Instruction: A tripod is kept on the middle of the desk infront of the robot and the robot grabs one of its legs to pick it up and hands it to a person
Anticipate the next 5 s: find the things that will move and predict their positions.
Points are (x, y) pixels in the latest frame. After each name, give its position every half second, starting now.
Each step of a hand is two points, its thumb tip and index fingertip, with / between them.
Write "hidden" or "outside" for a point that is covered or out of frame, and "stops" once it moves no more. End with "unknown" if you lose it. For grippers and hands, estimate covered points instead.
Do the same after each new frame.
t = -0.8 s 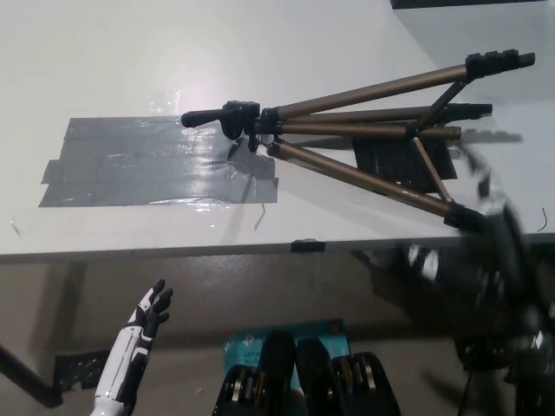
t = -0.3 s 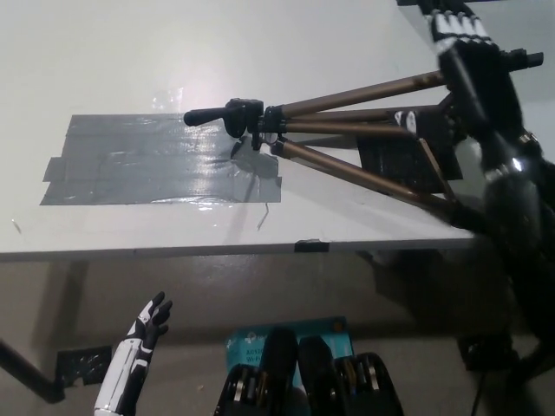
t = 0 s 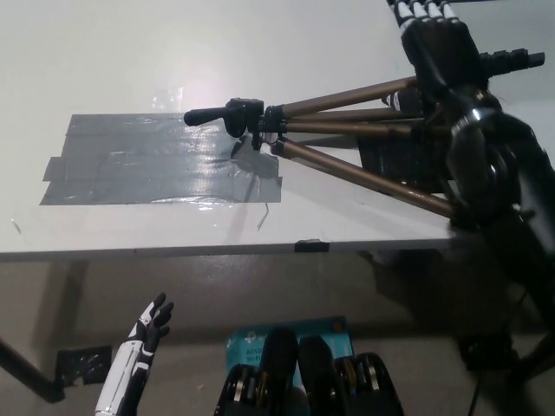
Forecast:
bronze and black tripod: (375, 130) (375, 130) (375, 127) (375, 128) (364, 124) (323, 97) (292, 57) (284, 36) (248, 16) hidden hidden
left robot hand: (171, 304)/(163, 295) (173, 293)/(165, 283) (173, 289)/(166, 280) (174, 292)/(166, 283) (175, 294)/(167, 284) (181, 322)/(167, 285) (186, 320)/(169, 283) (188, 327)/(170, 287) (190, 328)/(172, 288) (192, 325)/(172, 285) (191, 319)/(173, 282)
right robot hand: (383, 101)/(384, 0) (392, 107)/(383, 10) (404, 102)/(379, 47) (408, 101)/(376, 31) (401, 95)/(363, 41) (364, 66)/(318, 6) (342, 23)/(299, 0) (343, 14)/(304, 0) (324, 57)/(312, 0) (337, 101)/(324, 0) (370, 192)/(379, 76)
human hand: outside outside outside outside outside outside (262, 5)/(267, 42) (251, 0)/(263, 16) outside outside outside

